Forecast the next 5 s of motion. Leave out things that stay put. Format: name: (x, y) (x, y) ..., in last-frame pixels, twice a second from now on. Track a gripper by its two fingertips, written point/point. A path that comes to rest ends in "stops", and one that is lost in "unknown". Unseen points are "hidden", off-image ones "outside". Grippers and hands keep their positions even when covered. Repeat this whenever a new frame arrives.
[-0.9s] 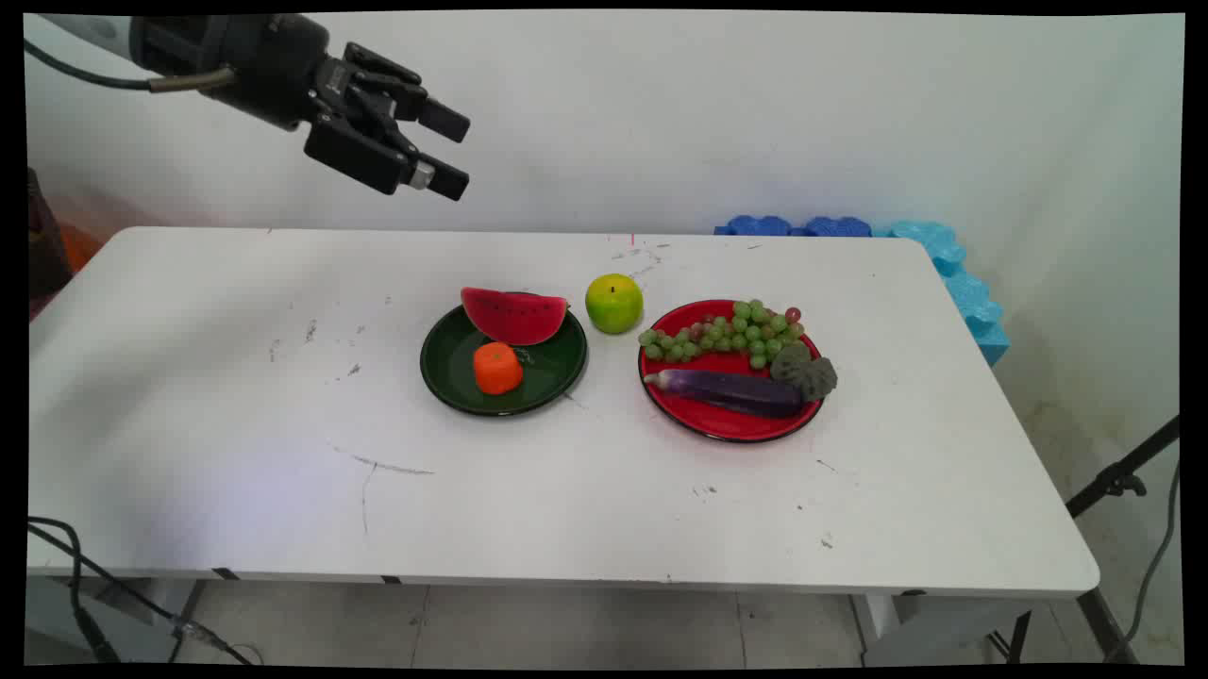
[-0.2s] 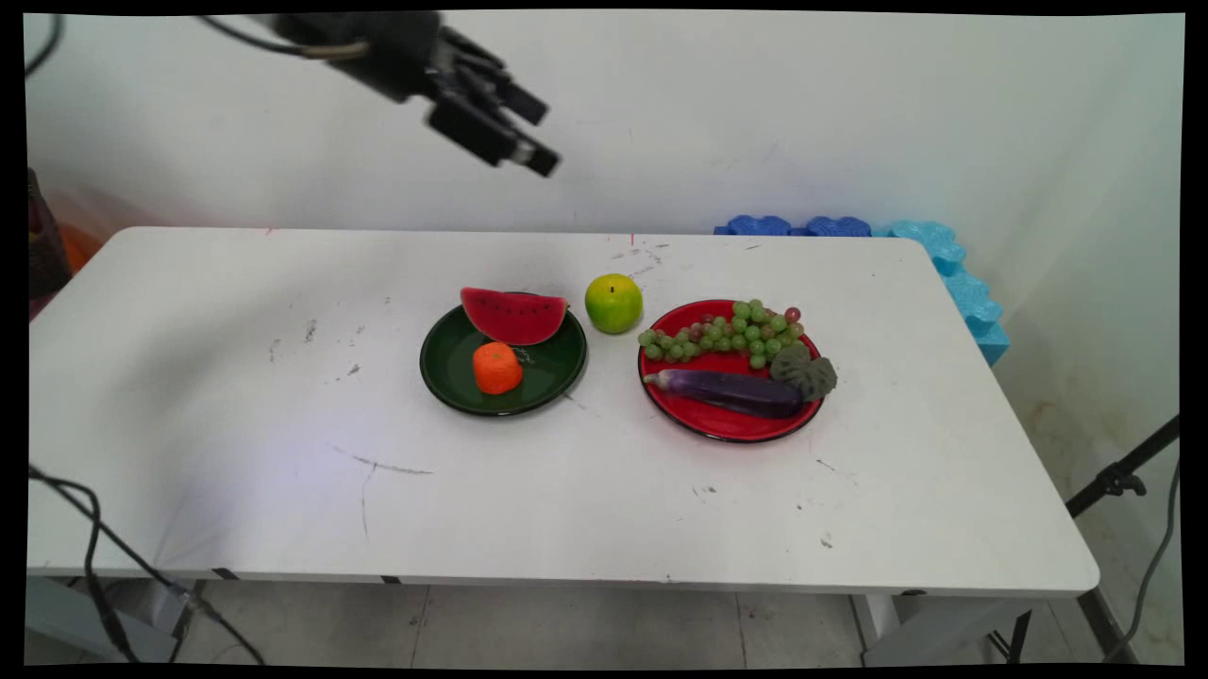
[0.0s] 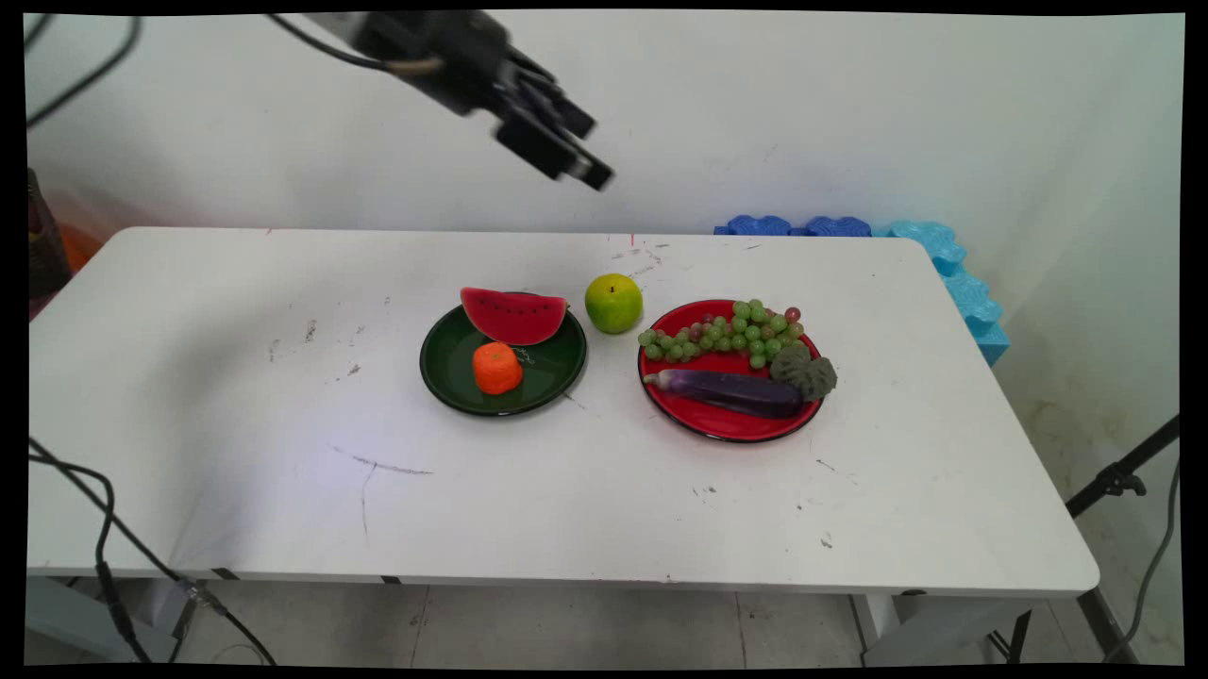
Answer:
purple eggplant: (729, 392) (729, 392) (729, 392) (731, 376) (734, 359) (736, 339) (712, 283) (643, 332) (623, 388) (607, 444) (593, 492)
black robot gripper: (608, 181)/(591, 128) (697, 289)/(675, 272) (700, 375)/(693, 355) (700, 367)/(695, 348) (700, 359)/(697, 340) (698, 345)/(698, 328) (661, 296)/(666, 277) (581, 347)/(590, 325) (568, 404)/(578, 374) (559, 460)/(571, 423) (551, 509)/(564, 466)

